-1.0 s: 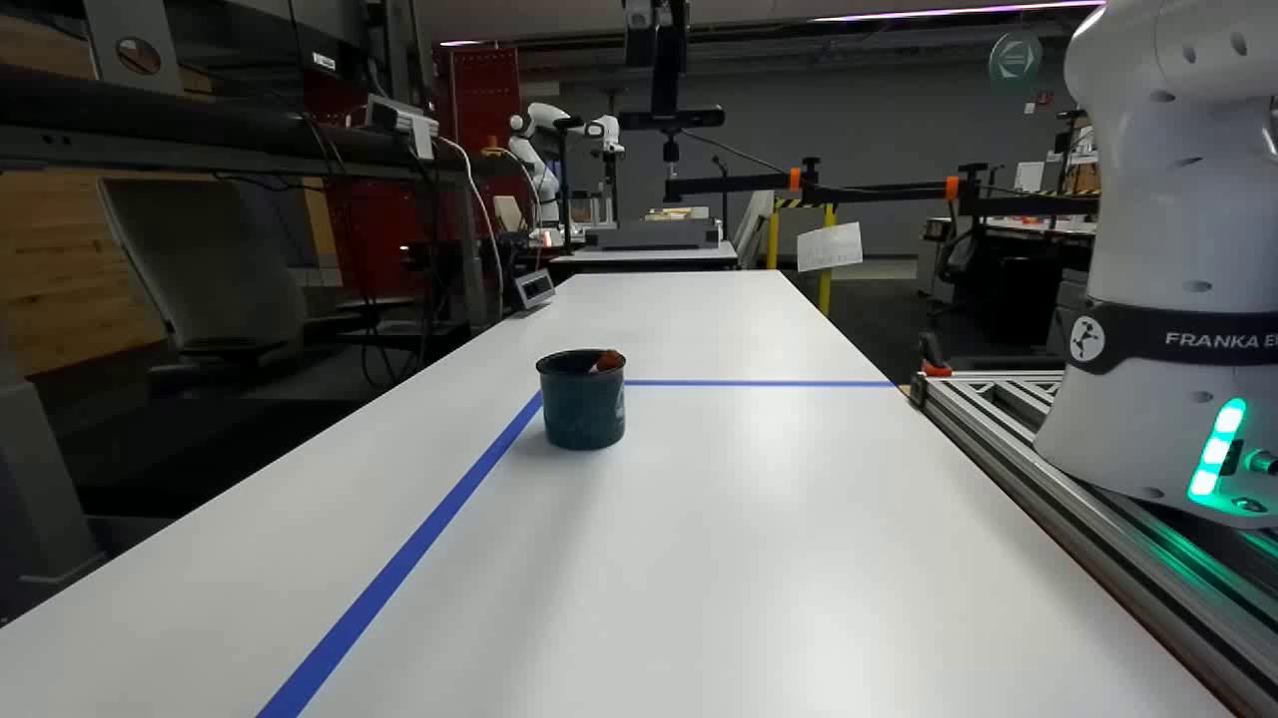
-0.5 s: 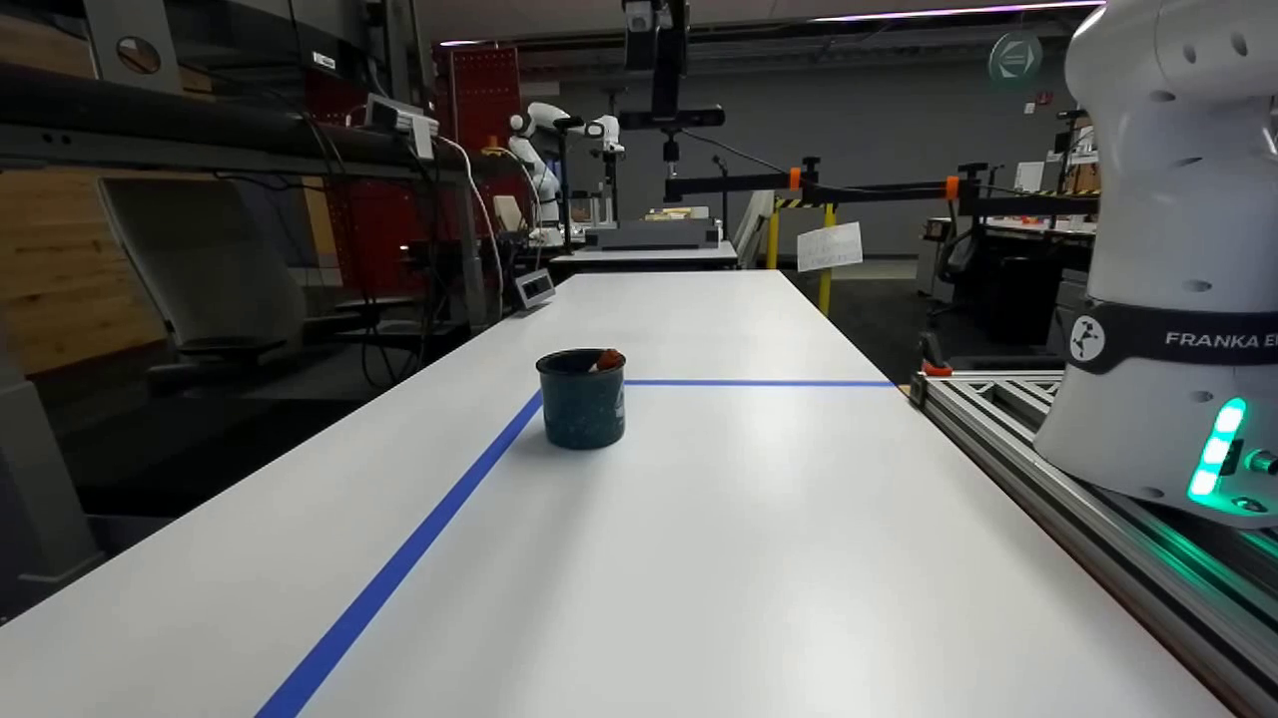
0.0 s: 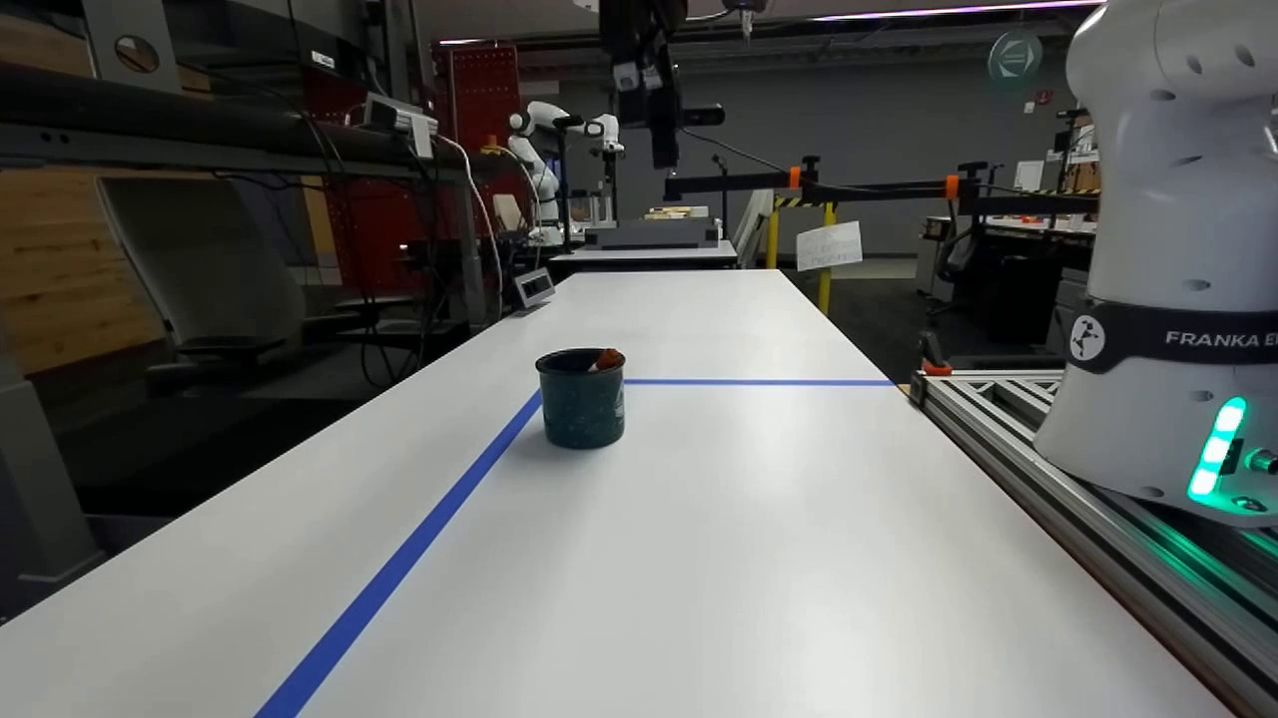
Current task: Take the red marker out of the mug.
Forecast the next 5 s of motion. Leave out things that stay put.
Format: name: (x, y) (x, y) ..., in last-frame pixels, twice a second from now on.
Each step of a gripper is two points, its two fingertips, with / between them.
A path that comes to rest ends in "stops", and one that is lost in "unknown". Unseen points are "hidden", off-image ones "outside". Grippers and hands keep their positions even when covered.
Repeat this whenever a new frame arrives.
red marker: (583, 393) (583, 393) (583, 393) (583, 393) (583, 393) (583, 393) (583, 393) (583, 393) (583, 393) (581, 383) (578, 362)
gripper: (665, 171)/(637, 133) (649, 223)/(609, 197) (625, 258)/(581, 245) (626, 264)/(582, 252) (619, 276)/(575, 268) (609, 312)/(586, 314) (604, 340)/(581, 347) (598, 355)/(585, 361) (601, 359)/(586, 367) (609, 373)/(594, 381) (606, 359)/(598, 364)

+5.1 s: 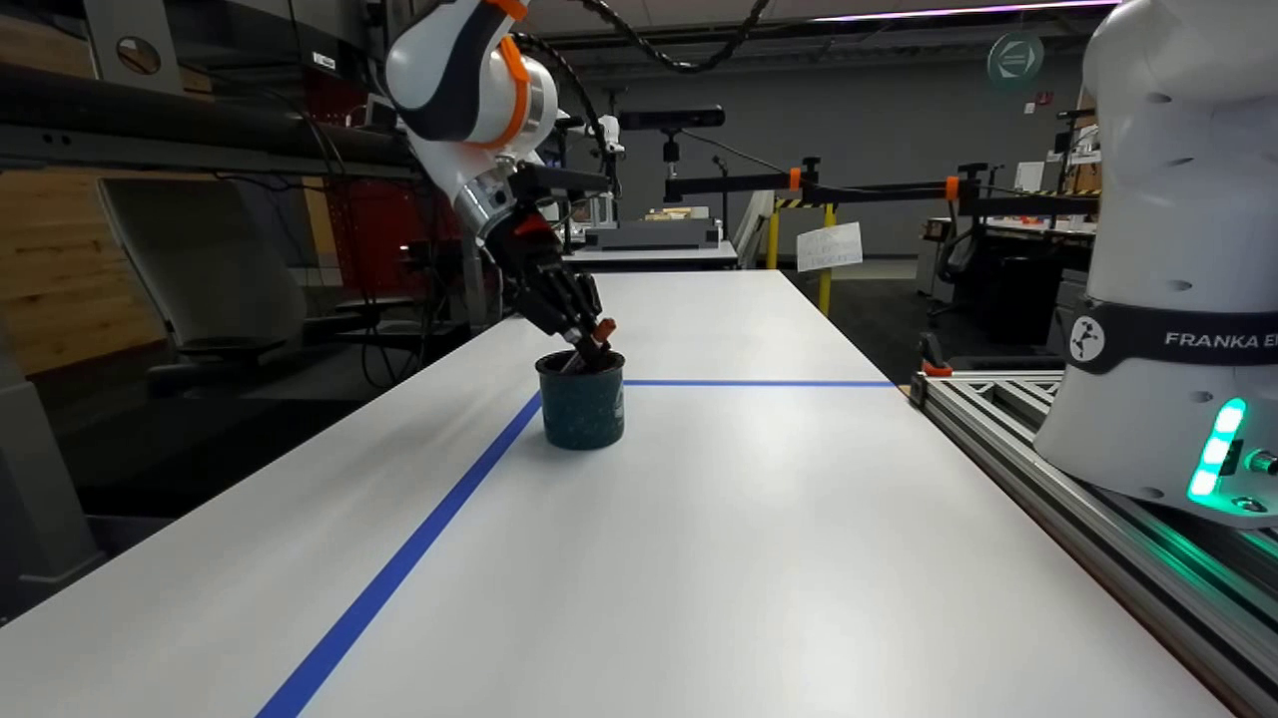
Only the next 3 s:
red marker: (577, 359) (569, 319) (531, 371) (533, 429) (535, 479) stops
gripper: (606, 352)/(598, 356) (594, 312)/(586, 314) (559, 366)/(552, 370) (548, 430)/(542, 437) (554, 425)/(538, 441) (524, 374)/(492, 394) (483, 329)/(444, 344)

